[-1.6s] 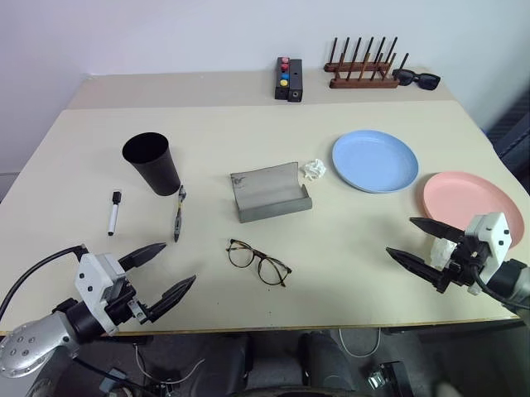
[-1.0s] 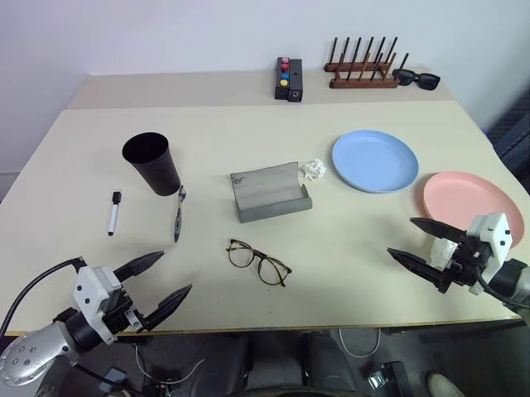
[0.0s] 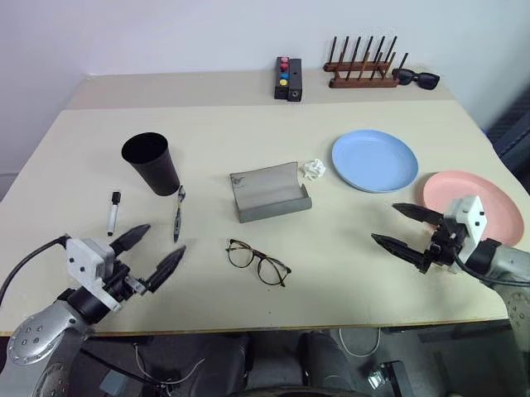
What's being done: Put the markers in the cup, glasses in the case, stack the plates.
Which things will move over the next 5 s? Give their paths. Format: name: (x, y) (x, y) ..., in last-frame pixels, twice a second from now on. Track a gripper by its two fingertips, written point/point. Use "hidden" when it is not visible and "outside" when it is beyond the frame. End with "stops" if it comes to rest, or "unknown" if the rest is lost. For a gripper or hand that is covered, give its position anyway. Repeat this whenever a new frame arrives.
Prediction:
black cup: (152, 163) (152, 163) (152, 163) (152, 163) (152, 163) (151, 162) (143, 161) (133, 167) (126, 173) stops
grey and yellow pen: (179, 213) (179, 213) (179, 213) (179, 213) (179, 213) (178, 213) (175, 213) (177, 212) (180, 212) (182, 219) (183, 227)
left gripper: (151, 224)/(186, 246) (152, 217)/(189, 232) (153, 209)/(191, 218) (155, 204)/(193, 209) (157, 203)/(193, 208) (157, 202)/(191, 210) (155, 207)/(177, 212) (162, 209)/(180, 212) (170, 211)/(182, 213) (171, 216)/(186, 219) (149, 212)/(181, 219)
right gripper: (392, 204)/(371, 235) (373, 191)/(356, 226) (353, 178)/(341, 216) (338, 185)/(331, 226) (338, 197)/(335, 240) (338, 195)/(334, 238) (338, 193)/(334, 236) (339, 191)/(335, 235) (340, 189)/(335, 232) (340, 183)/(335, 226) (339, 181)/(333, 223)

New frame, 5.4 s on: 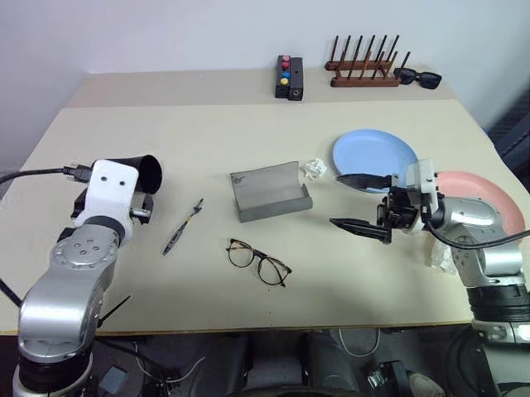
black cup: (126, 173) (126, 173) (125, 173) (130, 160) (131, 157) (128, 168) (125, 174) (125, 174) (124, 174) (127, 170) (144, 155)
left gripper: (89, 189)/(147, 197) (86, 171)/(132, 187) (106, 163)/(115, 189) (122, 156)/(126, 175) (129, 155)/(134, 171) (127, 151)/(131, 175) (115, 156)/(120, 182) (110, 160)/(113, 185) (112, 163)/(114, 183) (116, 166)/(118, 175) (135, 149)/(138, 162)
right gripper: (335, 178)/(329, 219) (332, 176)/(327, 218) (337, 175)/(333, 218) (341, 174)/(336, 216) (345, 173)/(338, 214) (346, 172)/(339, 214) (347, 172)/(339, 214) (347, 171)/(339, 213) stops

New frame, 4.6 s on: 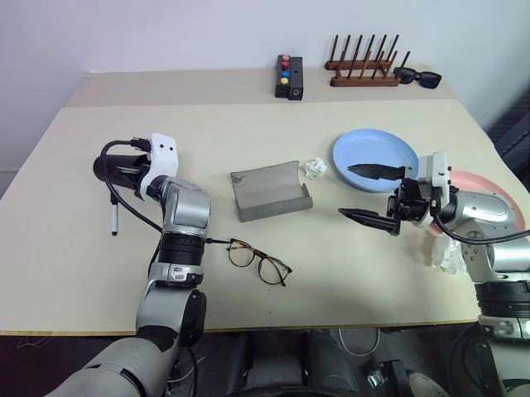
black cup: (128, 168) (148, 151) (165, 135) (171, 124) (182, 138) (182, 136) (177, 146) (174, 158) (168, 163) (167, 167) (165, 169)
left gripper: (118, 165)/(119, 174) (139, 145)/(142, 159) (156, 125)/(161, 143) (161, 117)/(168, 135) (172, 131)/(182, 151) (172, 128)/(182, 149) (166, 136)/(177, 156) (164, 147)/(175, 167) (159, 150)/(170, 170) (158, 155)/(168, 174) (153, 154)/(169, 179)
right gripper: (347, 168)/(338, 209) (347, 170)/(338, 211) (347, 172)/(338, 212) (345, 173)/(336, 211) (341, 174)/(332, 213) (339, 174)/(330, 211) (337, 174)/(329, 212) (334, 177)/(326, 215) stops

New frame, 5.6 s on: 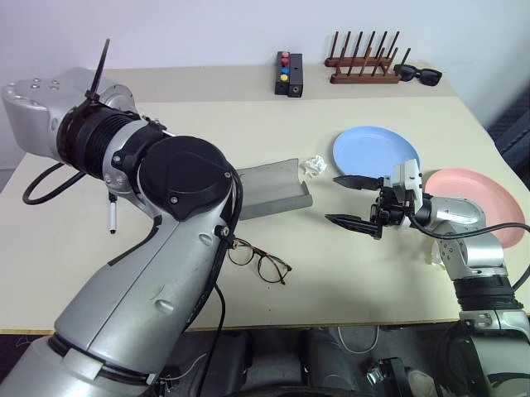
grey and yellow pen: hidden hidden (178, 227) (174, 229) (176, 228) (178, 227) (178, 227) (179, 227) (181, 226) (182, 226) (201, 227)
white marker with black cap: (113, 212) (113, 212) hidden (101, 219) hidden hidden hidden (113, 213) stops
left gripper: (147, 149)/(171, 184) (142, 83)/(175, 133) outside (171, 135)/(206, 165) (161, 176)/(199, 198) (149, 209)/(187, 220) (146, 216)/(182, 220) (157, 219)/(188, 226) (164, 216)/(197, 226) (179, 219)/(199, 226) (200, 224)/(208, 228)
right gripper: (332, 179)/(325, 215) (333, 177)/(325, 215) (336, 167)/(325, 202) (342, 167)/(329, 200) (345, 172)/(332, 204) (350, 178)/(338, 211) (354, 184)/(345, 219) stops

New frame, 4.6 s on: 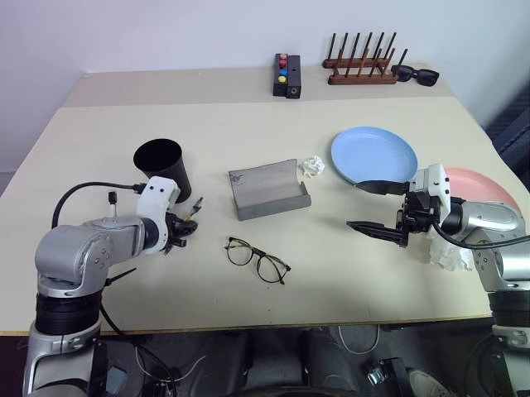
grey and yellow pen: (183, 226) (205, 227) (209, 156) (166, 96) (129, 84) (118, 89) (126, 113) (144, 134) (162, 155) (168, 167) (167, 169)
left gripper: (184, 220)/(197, 225) (204, 225)/(211, 229) (208, 157)/(213, 160) (165, 94)/(172, 95) (128, 81)/(135, 82) (116, 89)/(124, 90) (121, 108)/(131, 110) (125, 112)/(144, 116) (129, 116)/(157, 122) (110, 106)/(156, 111) (72, 104)/(124, 103)
right gripper: (354, 185)/(346, 222) (354, 181)/(344, 219) (351, 176)/(342, 214) (341, 169)/(331, 207) (335, 163)/(327, 200) (337, 159)/(329, 196) (339, 160)/(330, 197) (339, 159)/(330, 196) (339, 158)/(330, 195) (339, 159)/(330, 196) (336, 161)/(328, 197)

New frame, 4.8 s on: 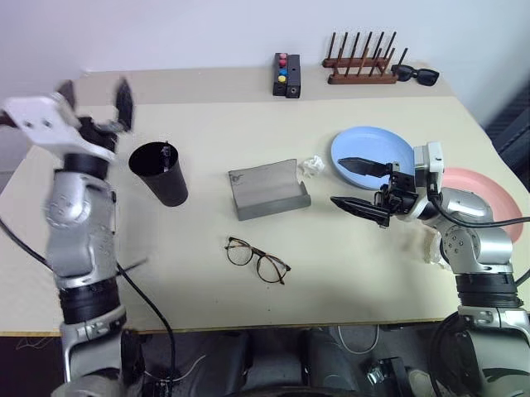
white marker with black cap: (113, 213) (113, 213) (113, 213) (113, 213) (113, 213) (112, 213) (101, 218) (102, 172) (114, 126) (126, 91) (140, 105)
left gripper: (69, 79)/(124, 77) (77, 141)/(124, 141) (85, 203)/(123, 206) (88, 204)/(123, 206) (99, 208)/(135, 212) (105, 211)/(116, 212) (97, 217)/(104, 216) (98, 172)/(105, 171) (111, 127)/(119, 126) (123, 93)/(132, 93) (136, 107)/(145, 108)
right gripper: (337, 160)/(330, 197) (334, 162)/(327, 198) (331, 163)/(324, 199) (320, 191)/(320, 231) (316, 198)/(319, 239) (319, 198)/(320, 240) (320, 197)/(320, 238) (324, 183)/(322, 223) (330, 166)/(324, 204) (335, 152)/(326, 189) (336, 149)/(328, 187)

